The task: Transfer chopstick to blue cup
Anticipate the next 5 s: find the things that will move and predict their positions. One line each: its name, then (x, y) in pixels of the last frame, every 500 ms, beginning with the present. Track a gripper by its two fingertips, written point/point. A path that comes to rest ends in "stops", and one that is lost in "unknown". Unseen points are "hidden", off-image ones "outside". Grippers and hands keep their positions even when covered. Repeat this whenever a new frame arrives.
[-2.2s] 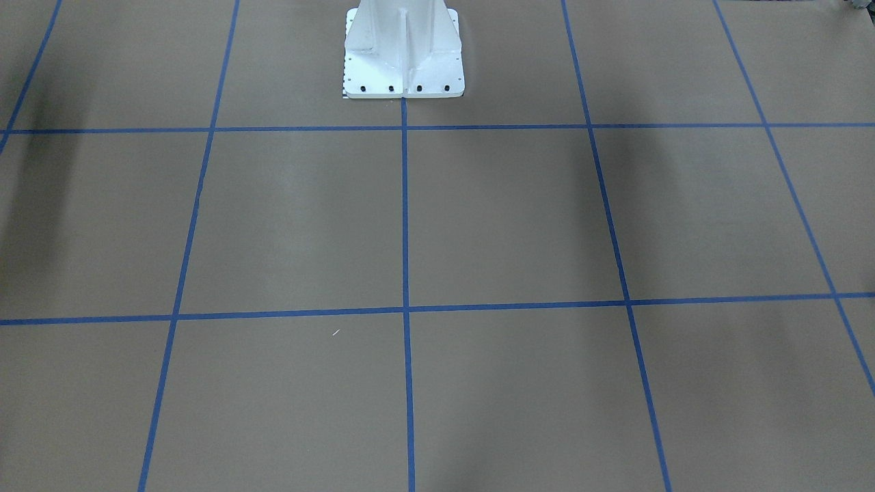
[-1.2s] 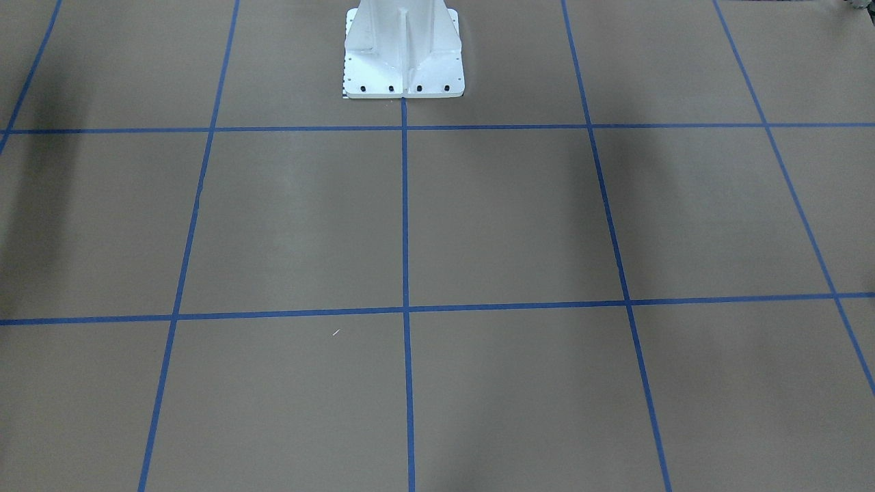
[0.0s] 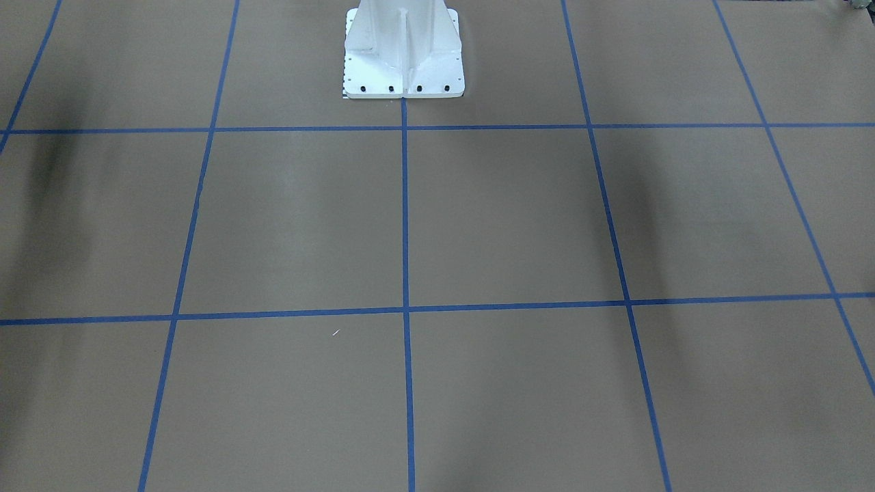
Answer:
blue cup: hidden hidden hidden hidden hidden hidden hidden hidden (541, 246) (495, 237) (448, 227)
right gripper: outside outside outside outside outside outside outside outside (521, 236)/(530, 238) (473, 225)/(485, 226) (424, 213)/(439, 214)

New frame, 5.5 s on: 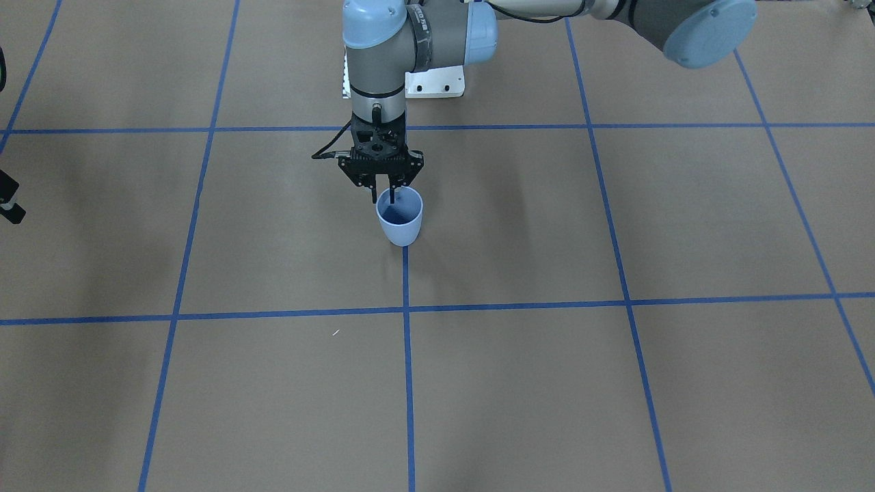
right gripper: (375, 201)/(392, 202) (466, 212)/(502, 218) (557, 223)/(613, 234) outside outside outside outside outside outside outside outside

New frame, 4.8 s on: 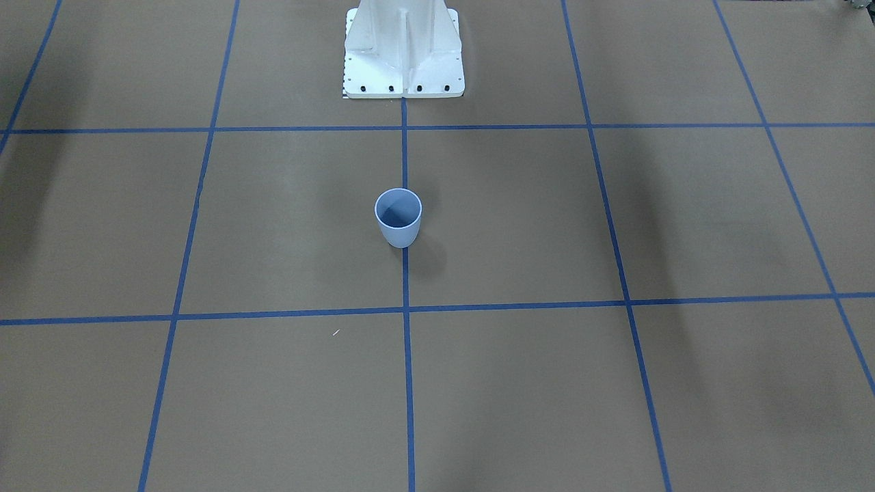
pink chopstick: hidden hidden hidden hidden (163, 234) (333, 208) (348, 205) (362, 201) (367, 205) stops
left gripper: outside outside outside outside (116, 247)/(123, 240) (299, 213)/(306, 208) (319, 207)/(326, 203) (340, 202)/(346, 198) (316, 196)/(346, 206) (282, 191)/(342, 217) outside

